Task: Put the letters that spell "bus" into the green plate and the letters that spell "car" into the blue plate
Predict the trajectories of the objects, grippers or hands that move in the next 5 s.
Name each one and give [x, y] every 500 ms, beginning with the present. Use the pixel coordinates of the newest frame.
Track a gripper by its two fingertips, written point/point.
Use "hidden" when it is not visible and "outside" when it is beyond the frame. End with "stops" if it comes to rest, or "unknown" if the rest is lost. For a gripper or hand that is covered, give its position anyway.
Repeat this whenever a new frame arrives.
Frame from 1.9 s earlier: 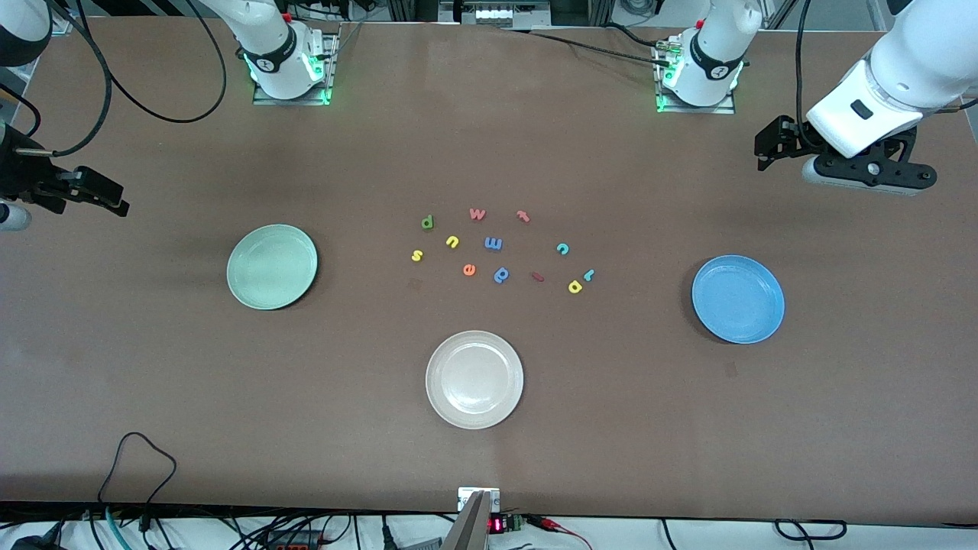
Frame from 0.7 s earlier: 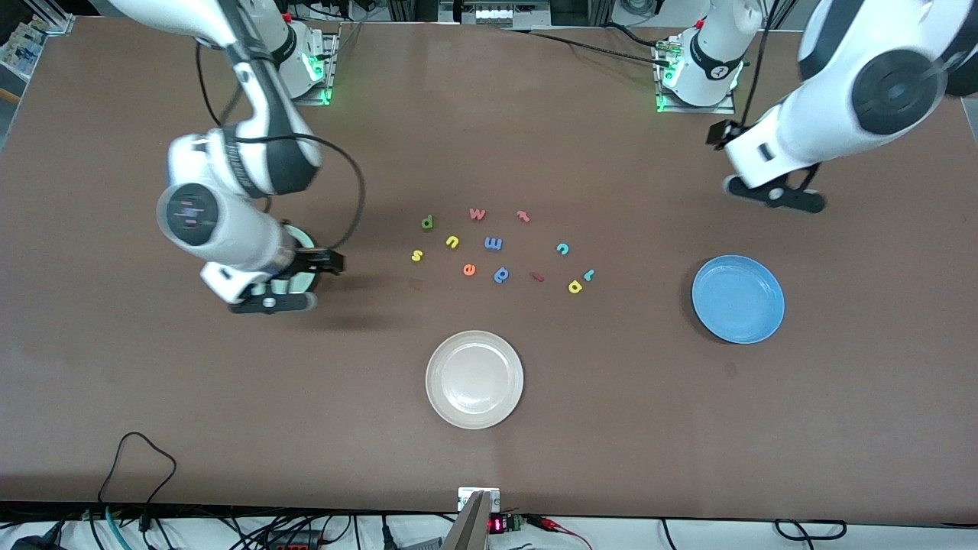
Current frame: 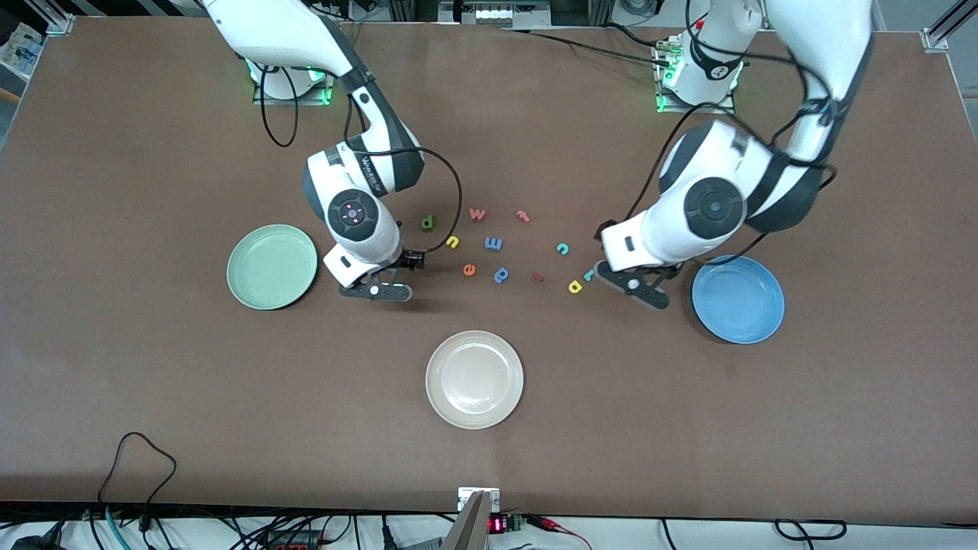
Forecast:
yellow letter a: [575, 286] hidden [575, 286] [575, 286] hidden hidden [720, 298] stops
robot's left gripper: [604, 248]/[644, 270] [561, 275]/[588, 294] [564, 276]/[585, 295] [570, 284]/[578, 293] [647, 282]/[658, 289] [719, 287]/[733, 295] [645, 271]/[683, 290] [571, 263]/[599, 276] [584, 271]/[601, 279] [587, 273]/[590, 275] [663, 281]/[668, 283]
robot's right gripper: [378, 264]/[411, 266] [387, 265]/[416, 270] [403, 259]/[429, 264] [408, 257]/[429, 261] [415, 257]/[426, 258] [412, 255]/[421, 257] [280, 273]/[291, 274] [260, 272]/[270, 273] [255, 267]/[281, 269] [344, 241]/[376, 240] [411, 229]/[433, 231]

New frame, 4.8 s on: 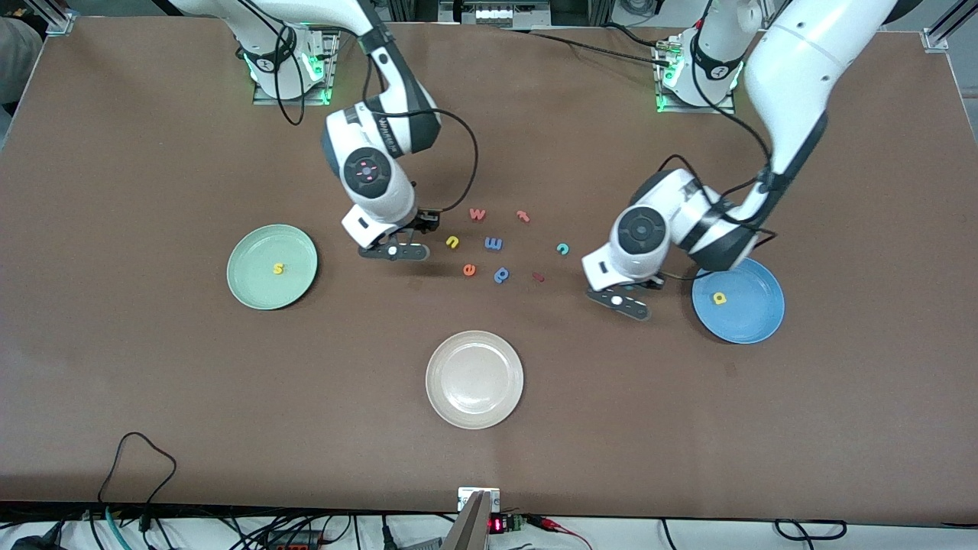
teal letter c: [562, 247] hidden hidden hidden hidden hidden hidden hidden hidden [752, 313] [752, 313]
robot's left gripper: [628, 279]/[632, 281] [722, 285]/[731, 288] [650, 262]/[686, 274] [557, 241]/[592, 247] [553, 242]/[579, 248] [554, 246]/[573, 252] [569, 252]/[580, 256] [657, 275]/[669, 279] [724, 285]/[749, 297] [718, 252]/[766, 274] [763, 231]/[821, 245]
robot's right gripper: [399, 229]/[423, 230] [415, 230]/[436, 233] [415, 227]/[435, 229] [419, 224]/[436, 226] [423, 224]/[434, 225] [393, 236]/[405, 238] [279, 257]/[292, 258] [275, 264]/[287, 264] [276, 264]/[313, 265] [379, 240]/[402, 241] [423, 239]/[443, 240]

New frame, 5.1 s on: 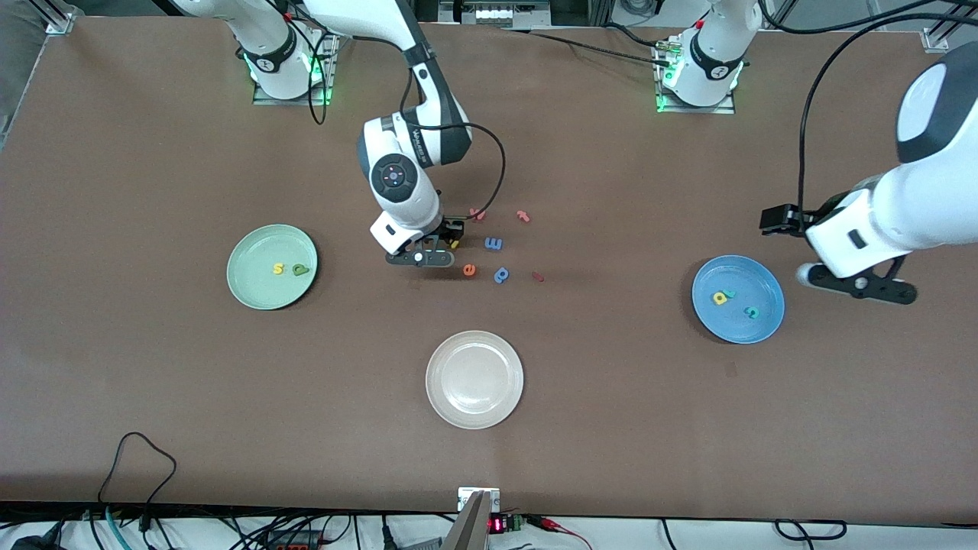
robot's left gripper: [767, 229]/[825, 241] [810, 239]/[871, 240] [790, 198]/[852, 201] [781, 195]/[842, 200] [778, 191]/[840, 196] [778, 189]/[839, 194] stops
robot's right gripper: [426, 239]/[446, 240] [440, 243]/[459, 244] [445, 240]/[465, 241] [445, 240]/[462, 242] [447, 241]/[459, 242] [393, 258]/[405, 261] [288, 266]/[302, 267] [248, 267]/[261, 267] [254, 270]/[279, 269] [243, 278]/[286, 282] [248, 268]/[295, 274]

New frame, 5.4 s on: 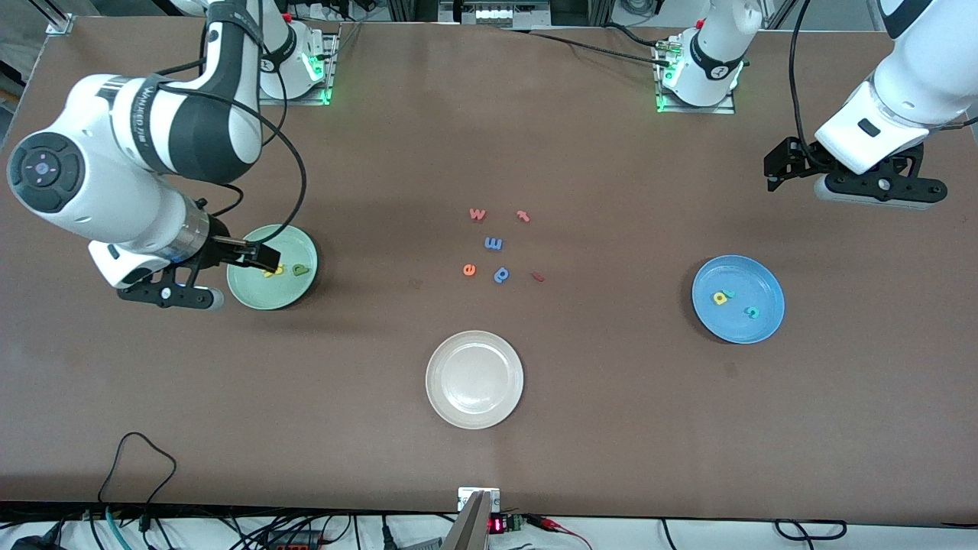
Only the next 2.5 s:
robot's right gripper: [221, 260]/[273, 267] [140, 256]/[194, 262] [66, 236]/[120, 242] [41, 222]/[99, 228] [46, 213]/[103, 218] [61, 202]/[117, 206]

